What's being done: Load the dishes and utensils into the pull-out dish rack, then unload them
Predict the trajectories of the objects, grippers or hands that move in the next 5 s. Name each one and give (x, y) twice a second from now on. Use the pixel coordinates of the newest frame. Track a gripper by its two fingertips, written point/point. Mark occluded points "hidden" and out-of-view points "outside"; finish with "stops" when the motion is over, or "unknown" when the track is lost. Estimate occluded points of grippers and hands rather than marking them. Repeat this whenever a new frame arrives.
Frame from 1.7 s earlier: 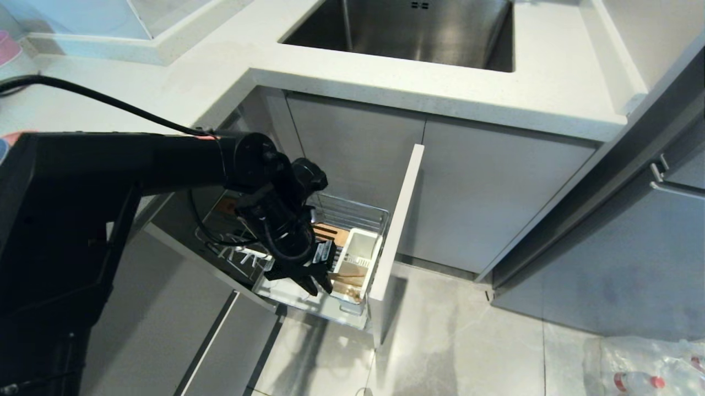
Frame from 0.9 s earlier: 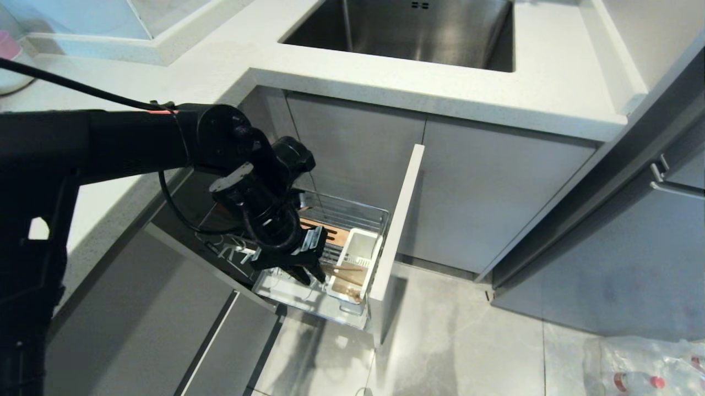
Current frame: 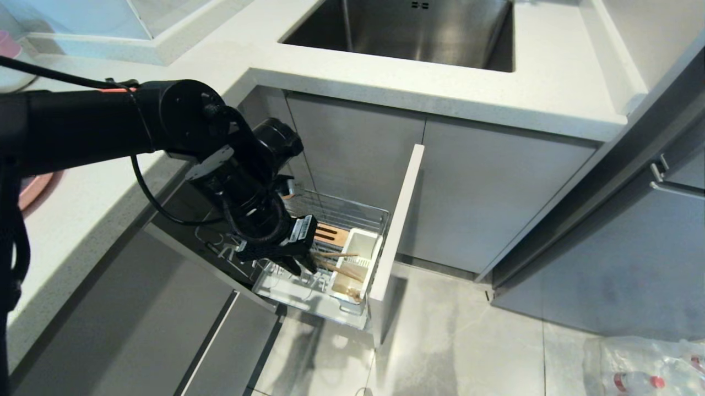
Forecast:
wooden chopstick: (328, 254) (324, 249) (318, 243) (307, 230) (284, 210) (247, 182) (211, 154) (155, 120) (85, 81) (16, 42) hidden
wooden chopstick: (331, 267) (328, 264) (324, 259) (314, 251) (292, 232) (259, 206) (226, 179) (172, 152) (104, 124) (36, 97) hidden
robot's left gripper: (300, 271)/(311, 270) (296, 266)/(307, 265) (289, 262)/(301, 261) (277, 251)/(289, 249) (260, 235)/(273, 234) (230, 216)/(243, 213) (177, 190)/(192, 186) (111, 165)/(127, 161) (15, 138)/(34, 132) outside outside

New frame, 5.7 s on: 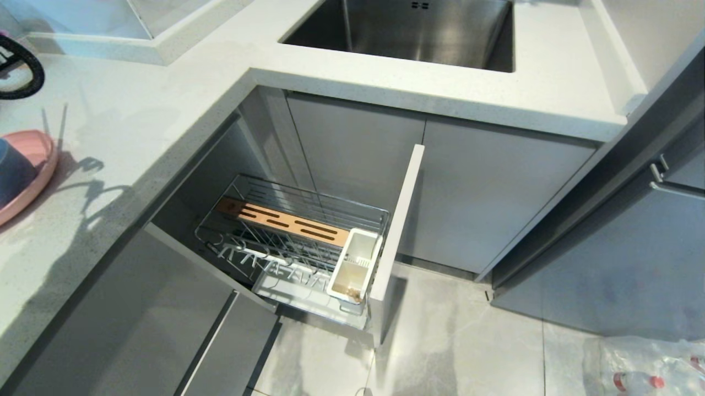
wooden chopstick: hidden hidden hidden hidden hidden (108, 106) (128, 96) (144, 87) (147, 85) (149, 85) hidden
robot's left gripper: outside (15, 101)/(30, 93) (38, 114)/(51, 107) (49, 119)/(62, 111) (57, 123)/(70, 116) (39, 130)/(82, 105) (17, 114)/(60, 88) (4, 74)/(5, 73) outside (74, 35)/(75, 33) (195, 96)/(196, 94)

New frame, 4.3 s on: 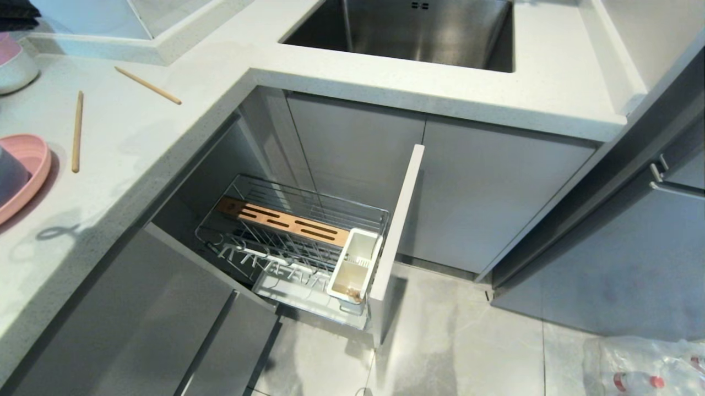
grey pull-out dish rack drawer: (317, 251) (317, 251) (317, 251) (317, 251) (317, 251) (317, 251) (316, 250) (305, 247) (289, 241) (272, 233) (258, 225)
robot's left gripper: (33, 13)/(34, 11) (162, 84)/(162, 82) (259, 124)/(260, 122) (364, 186)/(365, 185) (404, 228)/(406, 228) (415, 240)/(416, 240) (410, 241)/(412, 241) (390, 234)/(392, 234) (360, 220)/(361, 220) (322, 207)/(323, 207) (281, 197)/(282, 197)

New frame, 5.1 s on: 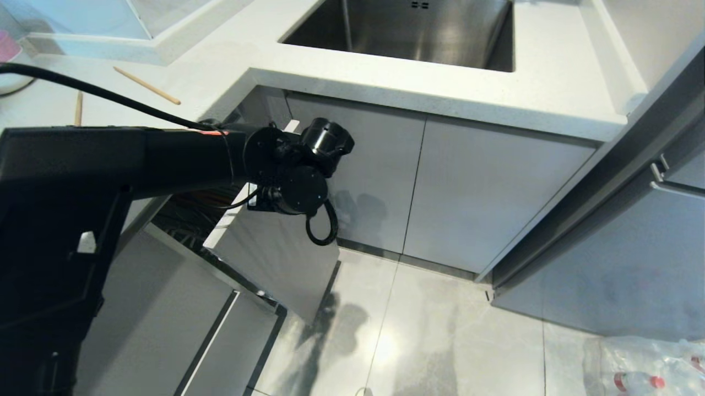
wooden chopstick: (149, 85) (149, 85) (149, 85) hidden hidden (149, 85) (150, 86) (150, 86) (152, 88) (171, 106) (190, 124)
wooden chopstick: (77, 132) (77, 132) (77, 132) (77, 132) (77, 132) (78, 132) (79, 132) (79, 132) (83, 134) (107, 146) (131, 158)
grey pull-out dish rack drawer: (256, 223) (245, 217) (233, 211) (229, 209) (229, 209) (229, 209) (230, 209) (230, 209) (232, 211) (243, 222) (255, 235)
robot's left gripper: (273, 197)/(274, 197) (242, 192)/(243, 192) (225, 188)/(227, 188) (256, 169)/(258, 169) (138, 100)/(139, 100) outside outside outside outside stops

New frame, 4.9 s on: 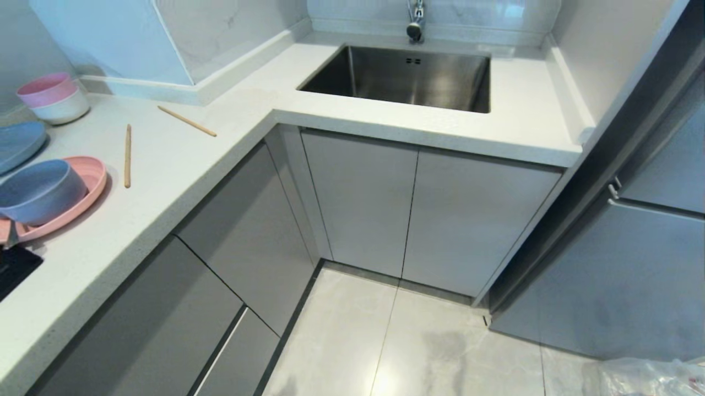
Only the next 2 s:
wooden chopstick: (187, 121) (206, 143) (225, 165) (238, 184) (243, 192)
wooden chopstick: (128, 156) (153, 173) (178, 190) (195, 206) (201, 212)
grey pull-out dish rack drawer: (253, 232) (263, 251) (273, 270) (280, 289) (283, 297)

